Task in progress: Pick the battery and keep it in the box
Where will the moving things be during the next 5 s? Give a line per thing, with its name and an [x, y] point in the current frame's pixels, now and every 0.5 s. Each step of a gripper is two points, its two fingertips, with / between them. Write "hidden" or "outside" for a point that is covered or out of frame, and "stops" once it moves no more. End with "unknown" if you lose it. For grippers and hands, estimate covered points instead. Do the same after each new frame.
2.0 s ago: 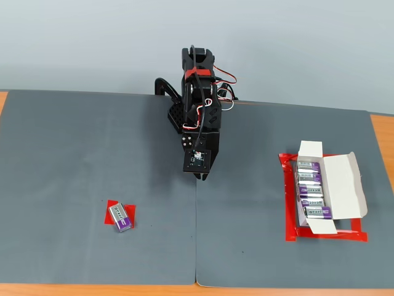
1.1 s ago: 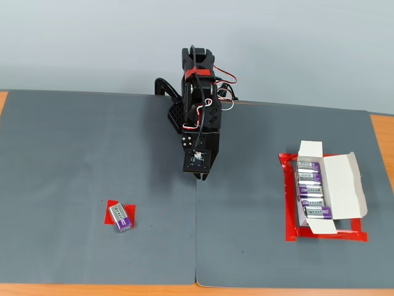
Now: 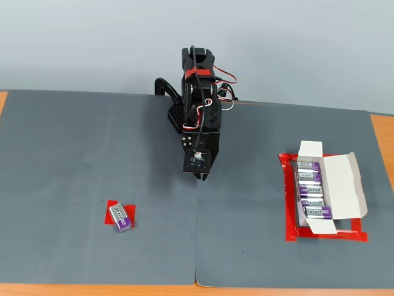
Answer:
gripper: [200, 181]/[200, 181] [200, 181]/[200, 181] [198, 183]/[198, 183] [173, 191]/[173, 191] [140, 196]/[140, 196] [123, 208]/[119, 207] [127, 211]/[98, 210] [129, 211]/[101, 212] [130, 212]/[101, 212] [128, 216]/[100, 218] [131, 217]/[103, 221]

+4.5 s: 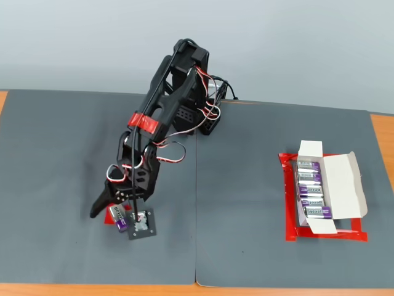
silver and purple 9V battery: [121, 217] [121, 217] [121, 217] [121, 217] [121, 217] [121, 218] [126, 217] [133, 221] [161, 223] [223, 216] [284, 194]
gripper: [128, 216]/[100, 218] [131, 217]/[103, 221] [130, 216]/[103, 220] [130, 216]/[103, 220] [131, 216]/[112, 219] [131, 216]/[116, 219] [131, 216]/[122, 218] [135, 221]/[126, 222] [155, 226]/[145, 226] [222, 221]/[213, 223] [285, 192]/[280, 198]

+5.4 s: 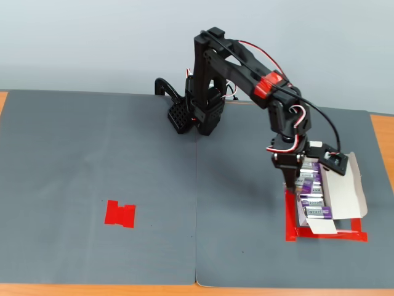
silver and purple 9V battery: [302, 184] [310, 182] [316, 181] [315, 189] [312, 188] stops
gripper: [300, 185]/[297, 191] [313, 179]/[311, 185] [316, 180]/[314, 187] [317, 181]/[315, 192] [323, 177]/[322, 180] [307, 170]/[307, 170] [244, 166]/[244, 166] [210, 168]/[210, 168] [206, 181]/[206, 181] [203, 182]/[203, 182] [201, 177]/[201, 177]

